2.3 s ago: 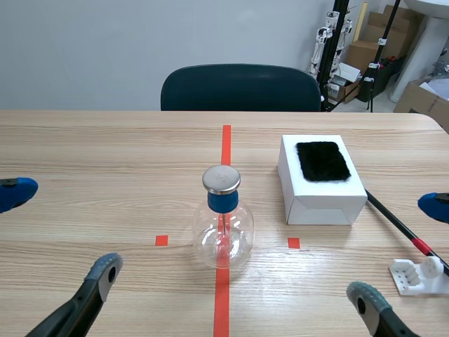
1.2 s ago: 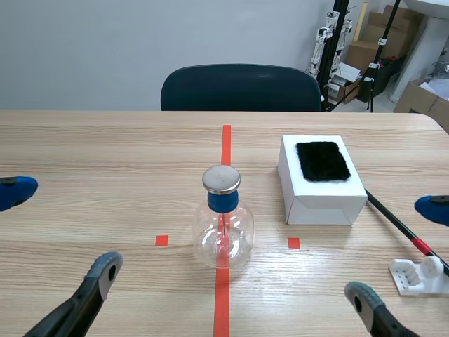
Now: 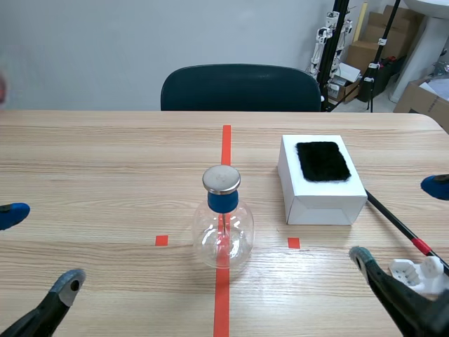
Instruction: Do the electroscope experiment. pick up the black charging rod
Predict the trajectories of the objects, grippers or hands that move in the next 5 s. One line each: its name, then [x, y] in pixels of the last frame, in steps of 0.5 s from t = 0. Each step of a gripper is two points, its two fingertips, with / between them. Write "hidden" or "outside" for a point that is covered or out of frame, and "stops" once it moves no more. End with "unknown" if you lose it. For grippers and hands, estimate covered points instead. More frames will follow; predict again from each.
left gripper: [27, 209]/[81, 273] [25, 210]/[68, 267] [25, 216]/[64, 272] [33, 220]/[68, 279] [40, 225]/[71, 287] [45, 230]/[73, 296] [54, 235]/[79, 303] [58, 238]/[81, 309] stops
right gripper: [423, 185]/[354, 251] [442, 160]/[375, 205] [448, 187]/[398, 222] [448, 192]/[397, 219] [448, 204]/[396, 222] [448, 230]/[391, 244] [445, 235]/[381, 245] [446, 246]/[384, 251] [448, 244]/[386, 249] [448, 244]/[390, 247] [441, 246]/[399, 248]

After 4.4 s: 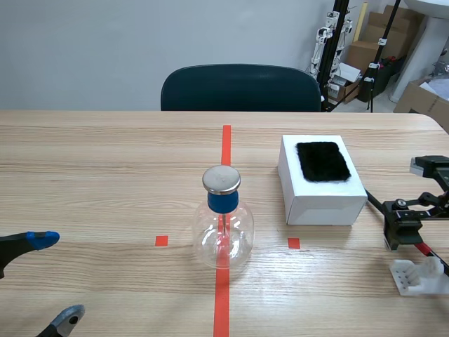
black charging rod with red band: [410, 234] [410, 234] [410, 235] [411, 234] [412, 230] [413, 225] [430, 177] [431, 117] [379, 117] [319, 170] [295, 203]
right gripper: [448, 244]/[389, 247] [442, 246]/[397, 248] [436, 248]/[406, 249] [431, 249]/[413, 249] [431, 245]/[415, 245] [432, 242]/[416, 242] outside outside outside [425, 174]/[414, 196] [384, 194]/[375, 217]

